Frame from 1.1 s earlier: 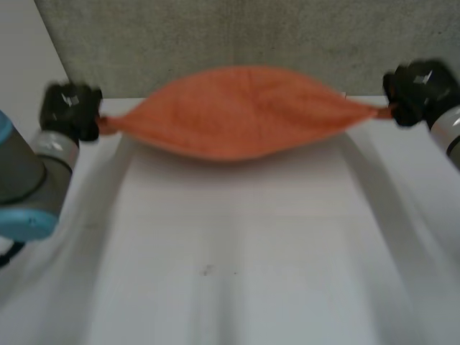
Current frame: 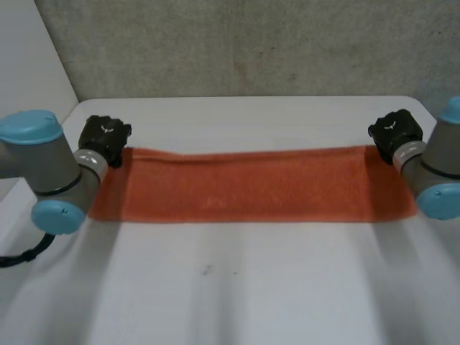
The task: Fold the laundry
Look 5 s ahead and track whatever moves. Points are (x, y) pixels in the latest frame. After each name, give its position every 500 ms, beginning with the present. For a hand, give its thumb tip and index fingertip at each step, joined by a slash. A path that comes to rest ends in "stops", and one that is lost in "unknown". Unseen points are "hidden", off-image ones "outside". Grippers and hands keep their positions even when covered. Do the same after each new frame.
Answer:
orange towel: (252, 187) (254, 187) (257, 186) (260, 186) (281, 189) (302, 193) (282, 195) (260, 196) (243, 195) (241, 199) (242, 200)
left robot hand: (121, 155)/(127, 145) (127, 169)/(135, 142) (133, 184)/(144, 138) (139, 199)/(152, 134) (141, 202)/(153, 137) (142, 204)/(155, 139) (145, 207)/(158, 142) (147, 209)/(161, 145) (170, 196)/(186, 129) (216, 192)/(230, 128) (233, 212)/(240, 157)
right robot hand: (384, 154)/(376, 145) (391, 175)/(382, 160) (397, 196)/(388, 175) (404, 218)/(395, 190) (373, 172)/(363, 152) (341, 127)/(332, 114) (341, 173)/(333, 159) (314, 204)/(306, 189) (248, 186)/(234, 154) (271, 193)/(255, 134) (272, 203)/(257, 149)

